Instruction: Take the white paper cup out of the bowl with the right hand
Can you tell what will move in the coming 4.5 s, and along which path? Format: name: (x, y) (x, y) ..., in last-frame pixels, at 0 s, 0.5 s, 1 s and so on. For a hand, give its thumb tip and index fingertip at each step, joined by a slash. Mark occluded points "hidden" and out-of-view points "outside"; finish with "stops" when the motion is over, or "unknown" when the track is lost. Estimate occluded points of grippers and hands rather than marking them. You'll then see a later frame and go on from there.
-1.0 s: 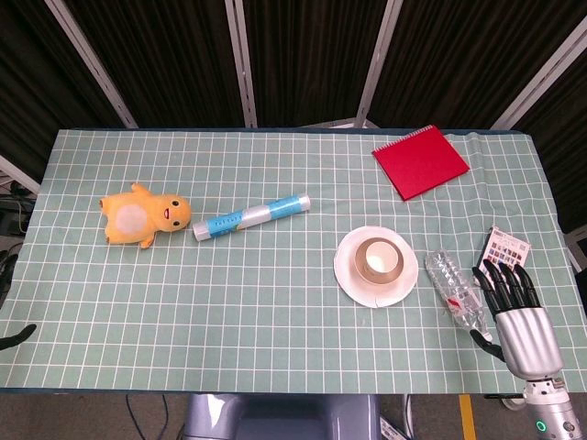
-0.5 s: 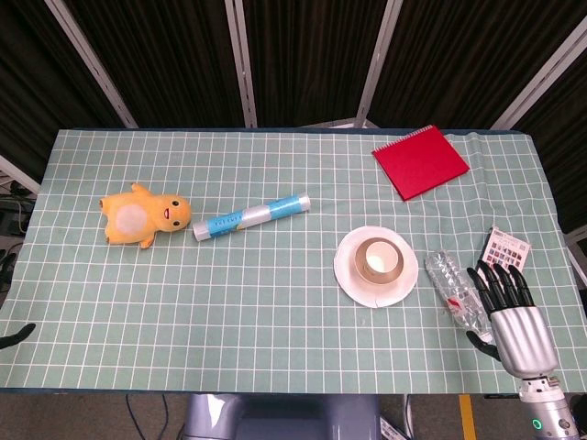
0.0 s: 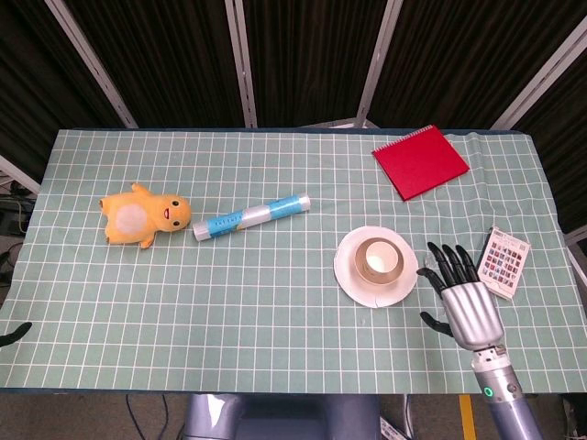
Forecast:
white paper cup: (382, 258) (382, 258) (382, 258) (381, 257) (375, 255) (359, 257) (324, 279) (310, 303) stops
right robot hand: (423, 314)/(418, 272) (389, 294)/(387, 274) (383, 282)/(383, 266) (381, 275)/(381, 265) (378, 273)/(378, 267) (362, 275)/(362, 270) (331, 299)/(330, 292) (318, 322)/(315, 314) (326, 325)/(316, 301) (355, 320)/(338, 267)

